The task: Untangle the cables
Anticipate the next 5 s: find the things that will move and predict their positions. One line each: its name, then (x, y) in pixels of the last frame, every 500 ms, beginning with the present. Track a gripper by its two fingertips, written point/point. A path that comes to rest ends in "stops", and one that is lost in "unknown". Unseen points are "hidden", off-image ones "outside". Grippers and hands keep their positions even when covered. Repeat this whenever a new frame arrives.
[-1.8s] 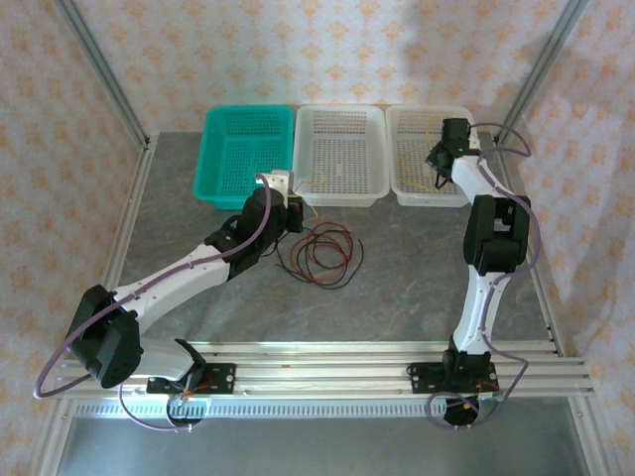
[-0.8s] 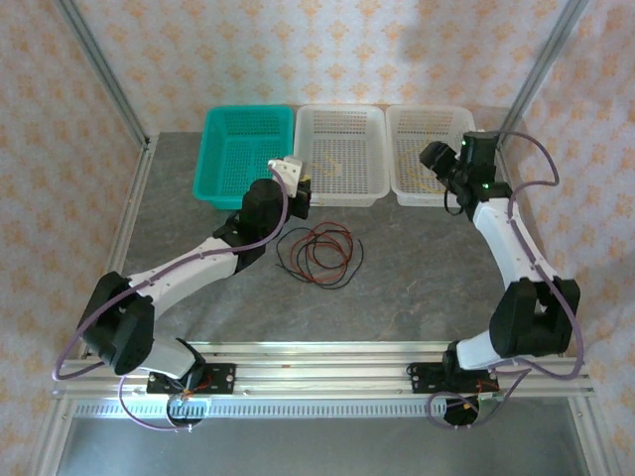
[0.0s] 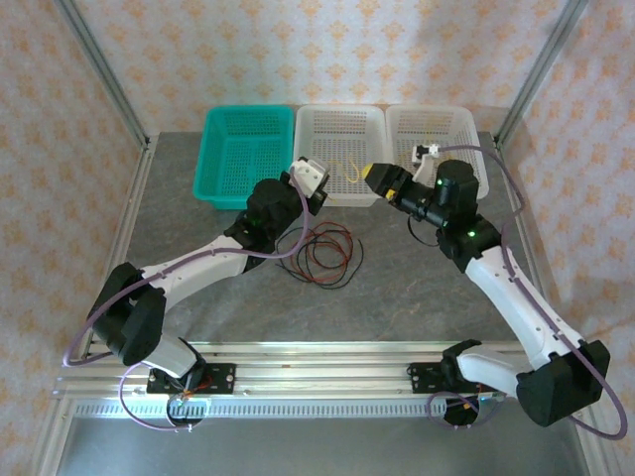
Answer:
yellow cable: (342, 177) (350, 179) (352, 181) (368, 174) (399, 165) (418, 163) (421, 165) (424, 167) (427, 169) stops
robot's left gripper: (325, 166)/(325, 166) (338, 171)/(338, 171) (339, 171)/(340, 171) (328, 163)/(352, 180) (290, 189)/(324, 201) (275, 192)/(309, 192) (277, 203)/(310, 203) (278, 216)/(311, 218) (281, 232)/(315, 235) (280, 253)/(306, 250) (283, 257)/(304, 250)
robot's right gripper: (365, 171)/(377, 179) (356, 177)/(363, 181) (356, 182)/(358, 183) (368, 176)/(368, 176) (413, 157)/(413, 157) (436, 136)/(436, 136) (444, 154)/(448, 154) (430, 149)/(450, 152) (396, 154)/(418, 159) (363, 220)/(378, 222) (352, 252)/(361, 254)

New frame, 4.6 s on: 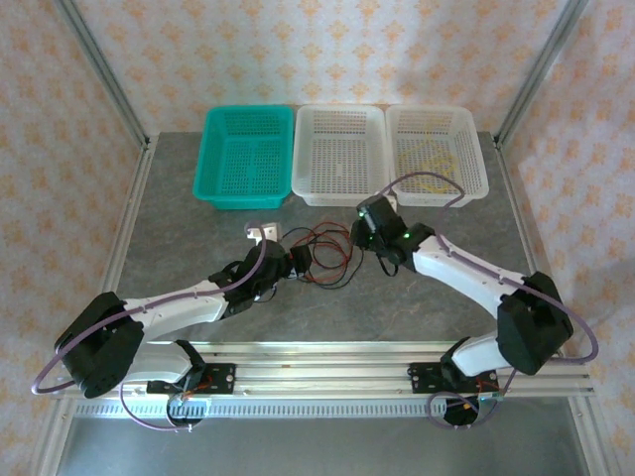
black cable: (329, 264) (329, 264) (329, 264) (329, 264) (332, 265) (336, 250) (341, 232) (345, 217) (344, 217) (340, 216) (329, 200)
robot's left gripper: (281, 254)/(306, 250) (281, 256)/(302, 249) (281, 256)/(299, 247) (282, 256)/(300, 248) (283, 254)/(302, 247) (290, 241)/(312, 239) (313, 213)/(334, 224) (342, 228)/(355, 240) (357, 234)/(359, 236) (356, 227)/(356, 227) (353, 194)/(353, 194)
robot's right gripper: (358, 231)/(372, 233) (356, 255)/(365, 257) (360, 261)/(369, 263) (356, 264)/(365, 267) (359, 265)/(363, 266) (363, 250)/(363, 250) (360, 211)/(360, 211) (364, 196)/(364, 196) (362, 197)/(362, 197) (372, 179)/(390, 189) (401, 183)/(429, 196)

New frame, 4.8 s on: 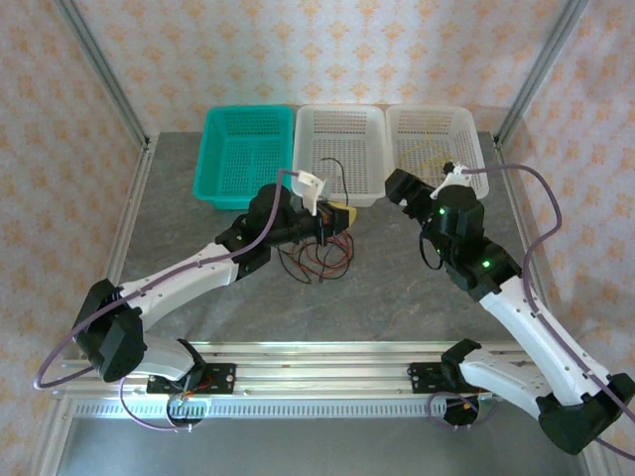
black cable: (333, 215) (323, 176) (313, 137) (316, 117) (329, 133) (337, 158) (339, 166) stops
robot's left gripper: (355, 212)/(355, 212) (347, 166)/(347, 166) (332, 107)/(333, 107) (343, 102)/(343, 102) (351, 113)/(351, 113) (341, 135)/(352, 135) (339, 135)/(356, 137) (313, 161)/(332, 165) (277, 219)/(295, 219) (287, 250)/(304, 251) (294, 250)/(310, 251)
robot's right gripper: (396, 172)/(422, 186) (389, 192)/(419, 198) (376, 201)/(404, 207) (375, 171)/(401, 180) (367, 160)/(392, 169) (367, 160)/(393, 169) (370, 161)/(396, 170) (350, 189)/(376, 192) (342, 231)/(358, 232) (347, 250)/(358, 252) (345, 254)/(352, 255)

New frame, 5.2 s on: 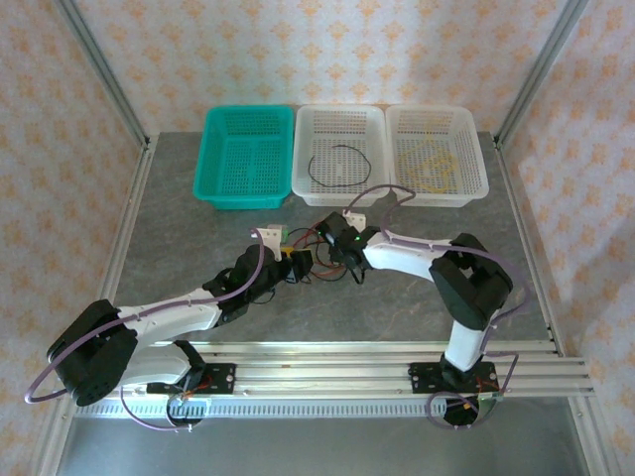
red cable: (319, 250) (319, 250) (319, 250) (321, 247) (329, 231) (338, 211) (353, 179) (348, 162) (334, 167) (335, 175) (312, 175)
robot's left gripper: (294, 250)/(310, 251) (294, 250)/(310, 251) (294, 250)/(310, 251) (293, 248)/(309, 250) (313, 243)/(328, 247) (323, 228)/(338, 235) (299, 195)/(315, 202) (308, 185)/(323, 197) (329, 183)/(340, 197) (344, 198)/(344, 198) (338, 197)/(338, 197)
robot's right gripper: (344, 251)/(350, 252) (345, 251)/(351, 252) (347, 254)/(350, 255) (352, 251)/(352, 251) (350, 226)/(350, 226) (362, 193)/(362, 193) (382, 155)/(382, 155) (380, 125)/(380, 125) (356, 137)/(356, 137) (357, 138)/(357, 138) (361, 139)/(381, 143)

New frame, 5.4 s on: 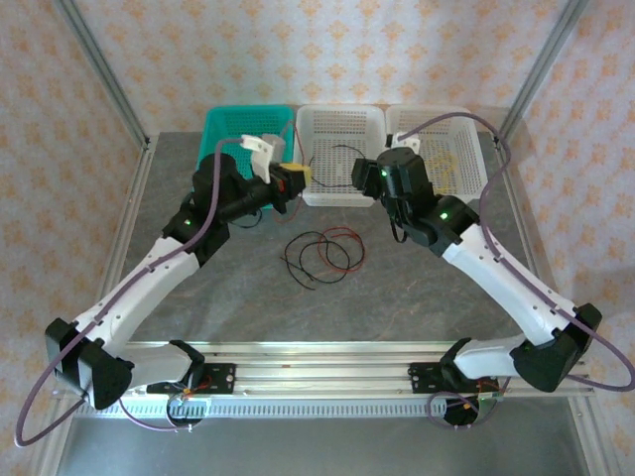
red cable: (289, 173) (254, 128) (249, 117) (253, 143) (252, 161) (250, 168) (248, 173) stops
robot's left gripper: (309, 170)/(309, 170) (267, 109)/(267, 109) (260, 87)/(261, 87) (271, 124)/(271, 124) (263, 139)/(279, 138) (269, 139)/(290, 140) (282, 208)/(301, 210) (277, 240)/(291, 237) (244, 244)/(255, 236) (239, 244)/(249, 237) (240, 245)/(250, 237)
robot's right gripper: (363, 163)/(388, 167) (335, 170)/(357, 172) (300, 142)/(321, 144) (291, 143)/(311, 146) (302, 157)/(322, 159) (327, 174)/(348, 177) (358, 226)/(368, 227) (335, 245)/(344, 244) (297, 260)/(305, 253) (289, 266)/(295, 258) (290, 267)/(294, 262)

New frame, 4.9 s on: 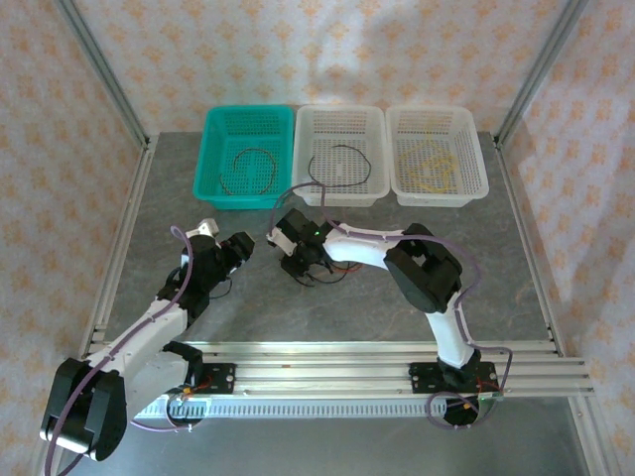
black cable: (319, 262) (318, 262) (318, 255) (322, 243) (322, 239) (321, 238) (316, 216) (316, 193) (296, 176) (281, 146) (307, 115)
robot's left gripper: (239, 245)/(249, 237) (241, 245)/(251, 238) (251, 239)/(261, 234) (290, 243)/(303, 244) (311, 249)/(322, 251) (321, 249)/(321, 249) (322, 222)/(322, 222) (318, 200)/(318, 200) (296, 167)/(296, 167) (283, 135)/(283, 135) (321, 101)/(322, 101)
robot's right gripper: (290, 267)/(295, 261) (290, 265)/(290, 265) (296, 236)/(296, 236) (315, 214)/(315, 214) (318, 212)/(318, 212) (321, 210)/(321, 210) (363, 202)/(380, 207) (357, 208)/(381, 211) (347, 204)/(376, 204) (345, 178)/(374, 181) (366, 165)/(393, 172)

